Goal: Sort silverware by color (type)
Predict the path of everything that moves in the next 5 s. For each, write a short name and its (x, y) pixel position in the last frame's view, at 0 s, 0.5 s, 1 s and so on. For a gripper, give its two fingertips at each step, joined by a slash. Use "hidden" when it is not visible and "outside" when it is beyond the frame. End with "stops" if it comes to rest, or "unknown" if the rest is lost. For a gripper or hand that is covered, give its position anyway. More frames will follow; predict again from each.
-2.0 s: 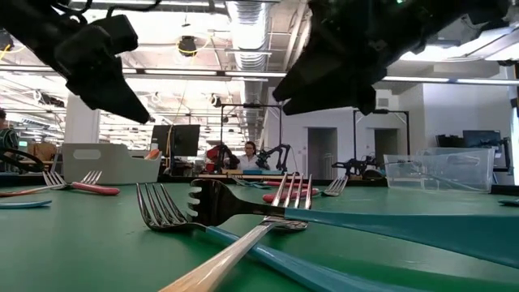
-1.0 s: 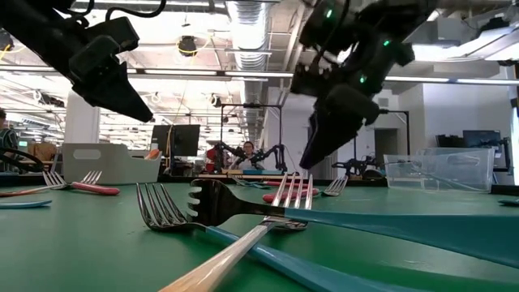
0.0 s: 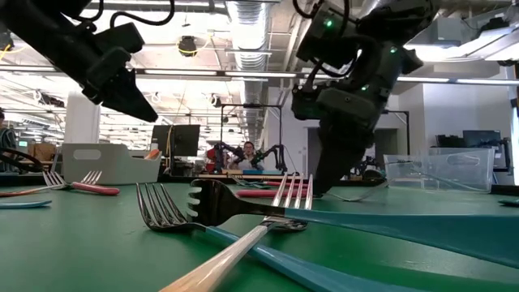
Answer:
red-handled fork: (310, 194) (349, 195) (351, 195) (352, 193) (361, 159) (427, 107) (509, 102) hidden hidden hidden hidden
robot's left gripper: (153, 119)/(156, 118) (155, 120)/(160, 120) (160, 126)/(165, 126) (162, 141)/(166, 143) (173, 135)/(178, 136) (185, 120)/(191, 119) (201, 102)/(207, 100) stops
robot's right gripper: (332, 209)/(332, 210) (395, 138)/(395, 138) (354, 176)/(358, 175) (361, 211)/(363, 209) (360, 162)/(361, 163) (479, 93)/(479, 93) outside outside outside outside outside

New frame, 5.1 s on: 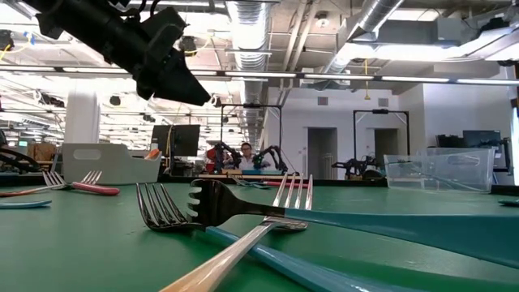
robot's left gripper: (203, 103)/(208, 100) (203, 103)/(208, 100) (203, 102)/(208, 100) (204, 99)/(210, 96) (204, 99)/(209, 97) (204, 99)/(209, 97) (205, 98)/(210, 96) (205, 99)/(210, 96) (191, 119)/(195, 117) (184, 128)/(187, 126) (149, 154)/(149, 152)
robot's right gripper: outside outside outside outside outside outside outside (500, 83)/(491, 86) (488, 157)/(471, 149) (366, 131)/(364, 138) (306, 77)/(313, 94)

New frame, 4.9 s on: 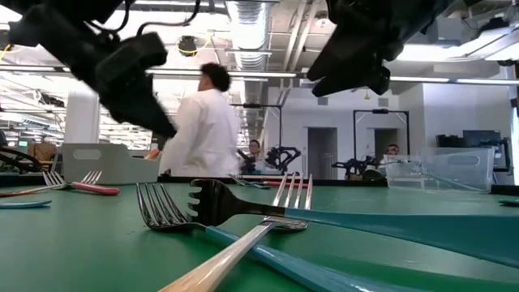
red-handled fork: (82, 187) (82, 187) (78, 187) (103, 176) (166, 136) (217, 44) hidden hidden hidden (495, 58) hidden
orange-handled fork: (47, 188) (47, 188) (42, 189) (64, 184) (115, 175) (125, 187) stops
robot's left gripper: (172, 136)/(174, 133) (93, 180)/(85, 184) (83, 194)/(72, 199) (119, 190)/(117, 191) (202, 123)/(202, 123) (237, 15)/(236, 11) outside outside (273, 11)/outside (266, 73)/(265, 64) (265, 81)/(265, 74)
robot's right gripper: (308, 77)/(315, 95) (308, 75)/(315, 92) (319, 61)/(325, 81) (325, 51)/(335, 73) (300, 93)/(315, 112) (248, 38)/(261, 59) outside/(246, 14) outside/(257, 0) (311, 3)/(315, 9) outside outside

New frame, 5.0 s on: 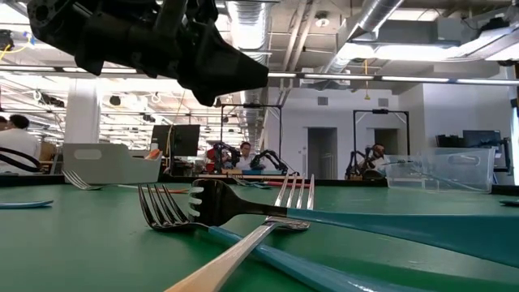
blue-handled silver fork: (512, 203) (512, 203) (512, 203) (512, 203) (512, 203) (512, 203) (511, 203) (504, 202) (480, 200) (473, 200) (466, 200)
robot's left gripper: (265, 81)/(265, 74) (265, 82)/(266, 75) (266, 79)/(267, 71) (261, 95)/(262, 89) (255, 111)/(257, 107) (254, 112)/(256, 109) (250, 120)/(252, 117) (249, 123)/(251, 121) (247, 126)/(249, 125) (245, 128)/(247, 128) (244, 130)/(246, 130)
robot's right gripper: outside outside outside (506, 139)/(489, 134) outside/(513, 176) outside/(513, 180) outside (514, 203)/outside (479, 198)/(508, 199) (455, 186)/(482, 191) (465, 206)/(487, 207)

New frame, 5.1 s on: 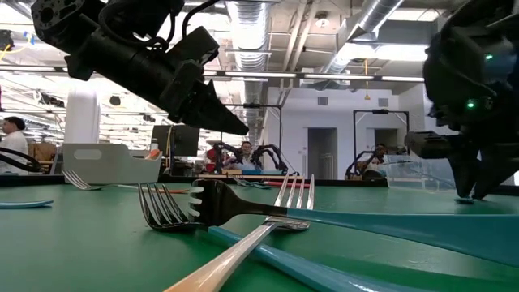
blue-handled silver fork: (465, 200) (470, 197) (435, 131) (426, 122) (438, 178) stops
teal-handled dark fork: (355, 221) (355, 221) (355, 221) (355, 221) (355, 221) (355, 221) (355, 221) (355, 221) (356, 220) (353, 196) (334, 118)
robot's left gripper: (243, 132)/(245, 132) (241, 135)/(243, 135) (239, 137)/(241, 137) (234, 142)/(236, 143) (225, 152)/(228, 153) (215, 150)/(207, 145) (198, 66)/(169, 55) (235, 93)/(210, 87) (224, 146)/(210, 146) (220, 207)/(216, 208) (263, 123)/(263, 123)
robot's right gripper: (463, 205)/(482, 205) (462, 201)/(463, 201) (414, 119)/(415, 119) (414, 114)/(414, 114) (408, 127)/(422, 120) (354, 94)/(368, 101) (347, 101)/(361, 116) (344, 74)/(358, 97) (340, 58)/(354, 85) (341, 60)/(355, 86) (329, 44)/(340, 72)

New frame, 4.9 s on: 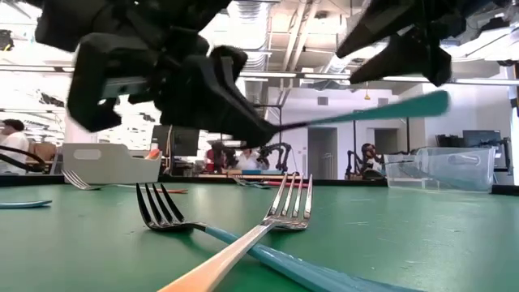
orange-handled fork: (125, 187) (125, 187) (125, 187) (125, 187) (125, 187) (125, 187) (125, 187) (118, 186) (113, 185) (107, 185) (106, 185)
teal-handled dark fork: (337, 119) (319, 114) (312, 127) (326, 131) (393, 105) (424, 162) (436, 179) stops
robot's left gripper: (262, 136)/(262, 136) (275, 115)/(275, 114) (284, 121)/(284, 120) (291, 112)/(292, 109) (268, 94)/(270, 88) (215, 130)/(217, 124) (196, 151)/(198, 147) (151, 185)/(153, 187) (135, 168)/(133, 172) (168, 123)/(171, 124) (107, 169)/(103, 171)
robot's right gripper: (337, 55)/(350, 81) (301, 53)/(299, 62) (307, 131)/(304, 123) (307, 138)/(307, 137) (376, 110)/(377, 109) (409, 139)/(410, 137) (397, 147)/(406, 139) (338, 123)/(348, 125) (328, 136)/(337, 139) (326, 110)/(334, 116) (334, 90)/(341, 99)

